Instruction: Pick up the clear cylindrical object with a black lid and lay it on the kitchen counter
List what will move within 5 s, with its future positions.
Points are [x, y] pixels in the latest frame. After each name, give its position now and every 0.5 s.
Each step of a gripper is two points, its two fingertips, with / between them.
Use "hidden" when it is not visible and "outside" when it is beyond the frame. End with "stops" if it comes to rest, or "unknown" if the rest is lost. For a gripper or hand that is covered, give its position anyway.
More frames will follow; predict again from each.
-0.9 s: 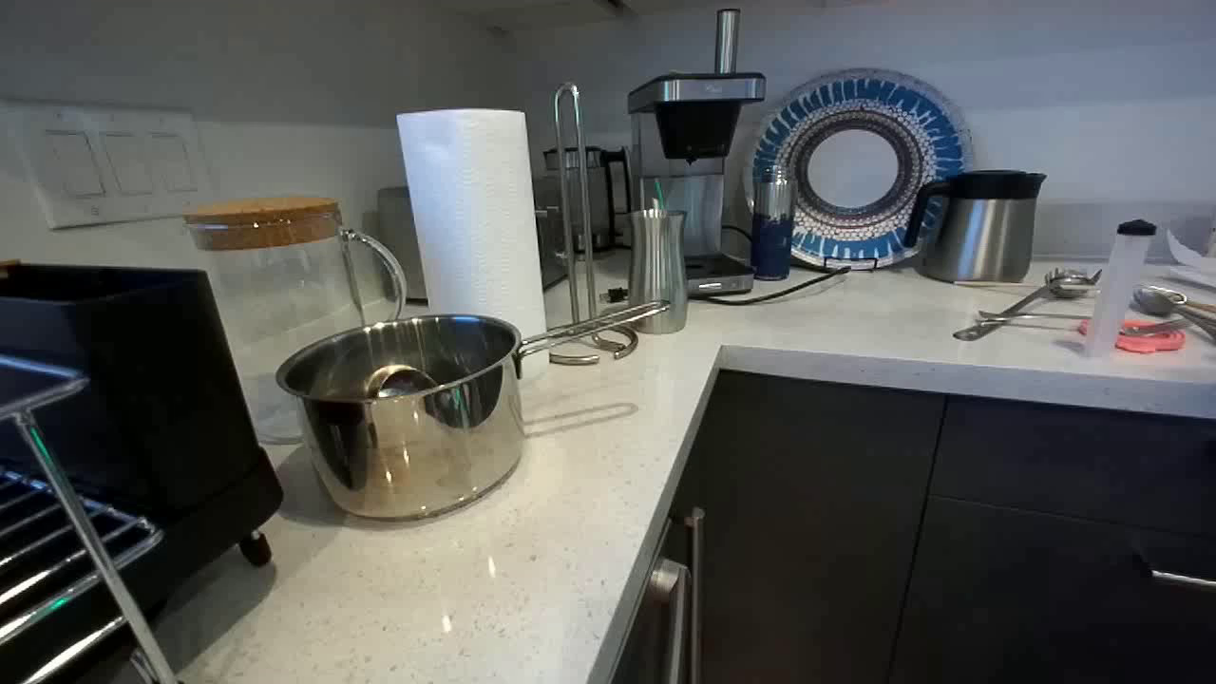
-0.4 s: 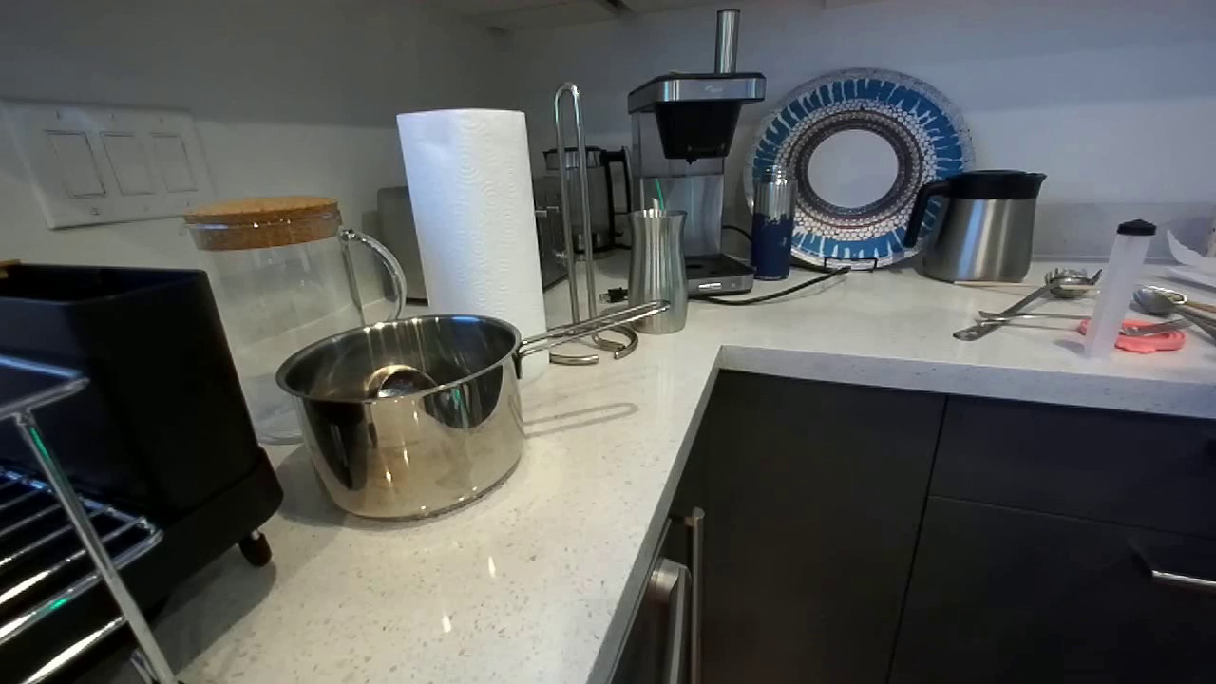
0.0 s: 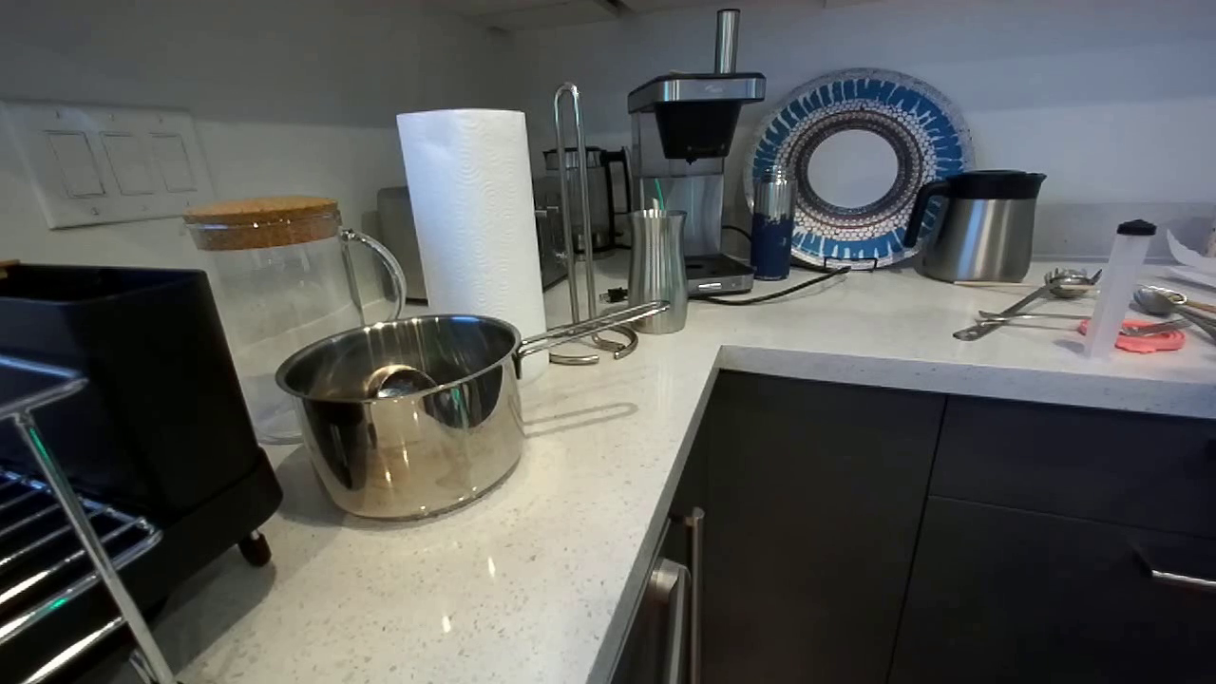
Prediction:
clear cylinder with black lid: [1117, 289] [1117, 289] [1117, 289] [1117, 289] [1117, 289] [1115, 288] [1117, 275] [1148, 231] [1164, 182] [1138, 185] [1057, 191]
gripper: outside outside outside [1196, 250]/[1121, 265] [1162, 270]/[1092, 285] [1122, 298]/[1093, 305] [1115, 294]/[1100, 298] [1166, 228]/[1152, 237] [1179, 184]/[1167, 196] [1170, 180]/[1158, 192] [1053, 193]/[1047, 205]

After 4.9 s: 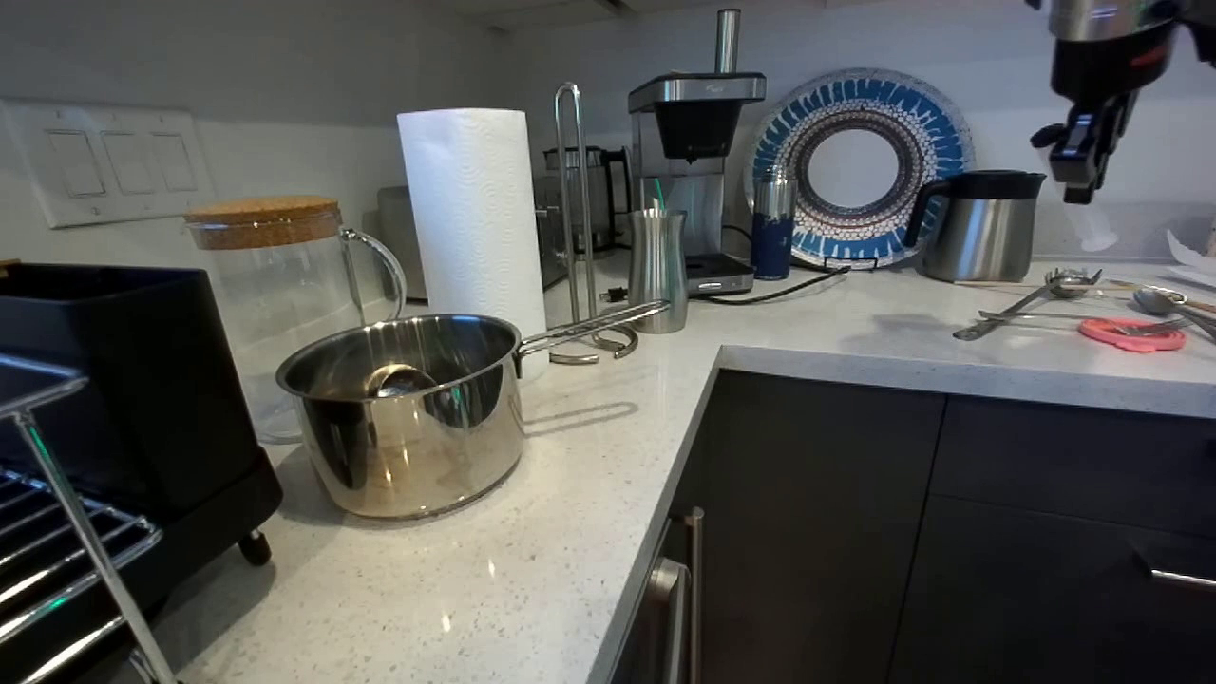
clear cylinder with black lid: [1075, 188] [1005, 199] [949, 209] [932, 217] [931, 228] hidden hidden [920, 283] stops
gripper: [1084, 188]/[1076, 200] [1001, 197]/[999, 209] [944, 221]/[947, 231] [940, 228]/[948, 237] [937, 234]/[945, 243] [934, 232]/[942, 241] [931, 258]/[941, 265] [924, 271]/[935, 277] [916, 269]/[937, 280] [922, 248]/[969, 268] [978, 210]/[1028, 223]

